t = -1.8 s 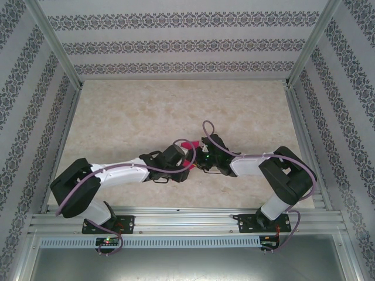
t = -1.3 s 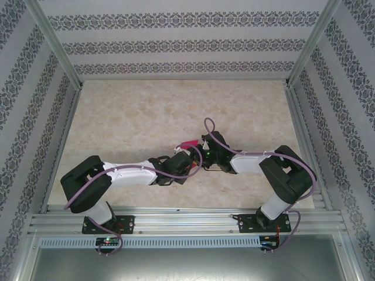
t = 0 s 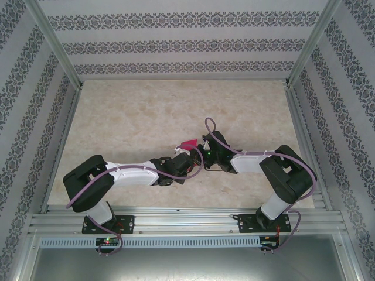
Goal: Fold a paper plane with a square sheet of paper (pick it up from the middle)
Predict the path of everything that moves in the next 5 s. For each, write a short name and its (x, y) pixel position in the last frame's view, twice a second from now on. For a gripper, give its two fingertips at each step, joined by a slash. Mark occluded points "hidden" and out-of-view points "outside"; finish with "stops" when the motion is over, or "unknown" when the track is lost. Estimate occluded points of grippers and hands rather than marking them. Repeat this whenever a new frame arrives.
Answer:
robot's right gripper: (187, 157)/(188, 157) (191, 151)/(196, 154) (195, 154)/(198, 155) (184, 158)/(185, 158) (188, 153)/(188, 153) (186, 154)/(187, 154) (187, 155)/(188, 155) stops

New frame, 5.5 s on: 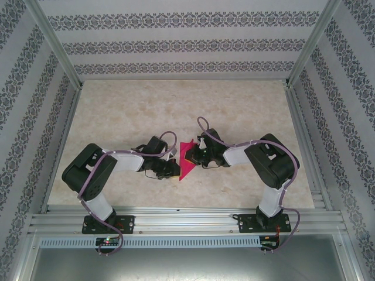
robot's left gripper: (180, 176)/(181, 176) (180, 178)/(180, 178) (170, 185)/(172, 185) (184, 165)/(185, 165) (183, 171)/(184, 170) (186, 166)/(186, 166) (181, 176)/(181, 176) (172, 187)/(172, 187) (182, 170)/(182, 170) stops

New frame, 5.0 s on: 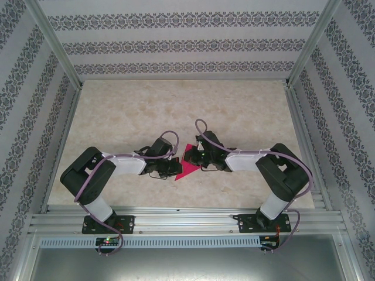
robot's left gripper: (182, 173)/(182, 172) (182, 173)/(182, 173) (183, 172)/(183, 172) (183, 172)/(184, 172) (183, 172)/(183, 172) (190, 163)/(190, 163) (183, 174)/(183, 174) (174, 182)/(174, 182) (175, 172)/(176, 172) (184, 168)/(184, 168) (183, 169)/(183, 169)
robot's right gripper: (185, 158)/(185, 158) (191, 155)/(191, 155) (206, 142)/(206, 142) (194, 142)/(194, 142) (189, 158)/(189, 158) (189, 158)/(189, 158) (189, 158)/(189, 158) (189, 158)/(189, 158) (188, 158)/(189, 159) (188, 158)/(189, 158) (186, 157)/(186, 157)

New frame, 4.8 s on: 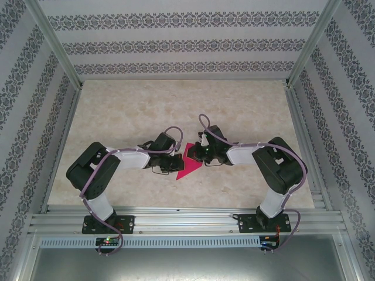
robot's left gripper: (183, 169)/(183, 169) (183, 169)/(183, 169) (183, 170)/(183, 170) (182, 172)/(183, 171) (173, 161)/(176, 161) (175, 161)/(182, 161) (180, 159)/(187, 158) (180, 161)/(186, 161) stops
robot's right gripper: (187, 156)/(187, 156) (192, 154)/(192, 154) (205, 140)/(206, 141) (210, 153)/(215, 157) (206, 160)/(213, 164) (203, 161)/(210, 165) (201, 162)/(208, 166) (198, 162)/(205, 167) stops

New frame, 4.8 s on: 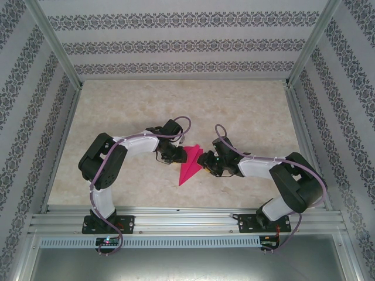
folded pink paper: (191, 162) (190, 161) (189, 161) (188, 161) (190, 158) (206, 141) (215, 144) (207, 150) (196, 155) (184, 160) (184, 158)
robot's left gripper: (180, 162)/(185, 162) (180, 162)/(184, 162) (180, 162)/(184, 162) (180, 162)/(183, 162) (176, 159)/(180, 159) (158, 150)/(163, 150) (139, 150)/(147, 147) (124, 153)/(132, 149) (131, 157)/(140, 154) (148, 159)/(156, 157) (158, 160)/(166, 157)
robot's right gripper: (198, 163)/(203, 167) (198, 163)/(202, 166) (191, 157)/(196, 162) (189, 156)/(193, 160) (191, 156)/(191, 156) (205, 137)/(205, 137) (215, 135)/(216, 135) (187, 152)/(193, 148) (187, 143)/(194, 144) (186, 158)/(188, 159) (187, 157)/(190, 160)

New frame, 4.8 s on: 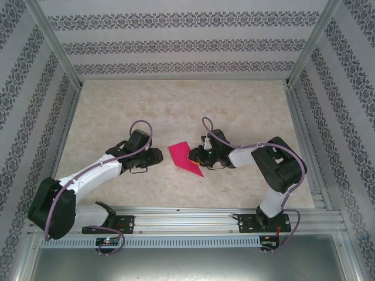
folded pink paper: (185, 159) (184, 157) (184, 156) (184, 156) (187, 156) stops
robot's left gripper: (152, 160)/(160, 157) (166, 156)/(174, 153) (171, 156)/(178, 152) (175, 154)/(180, 151) (178, 152)/(180, 151) (180, 150)/(181, 150) (180, 151)/(181, 150) (179, 152)/(180, 152) (179, 152)/(180, 152) (176, 153)/(182, 149) (178, 154)/(184, 149)
robot's right gripper: (188, 158)/(191, 160) (187, 156)/(190, 159) (188, 156)/(190, 159) (188, 156)/(190, 159) (189, 156)/(193, 159) (194, 155)/(199, 158) (197, 154)/(201, 156) (196, 152)/(199, 153) (194, 157)/(196, 159) stops

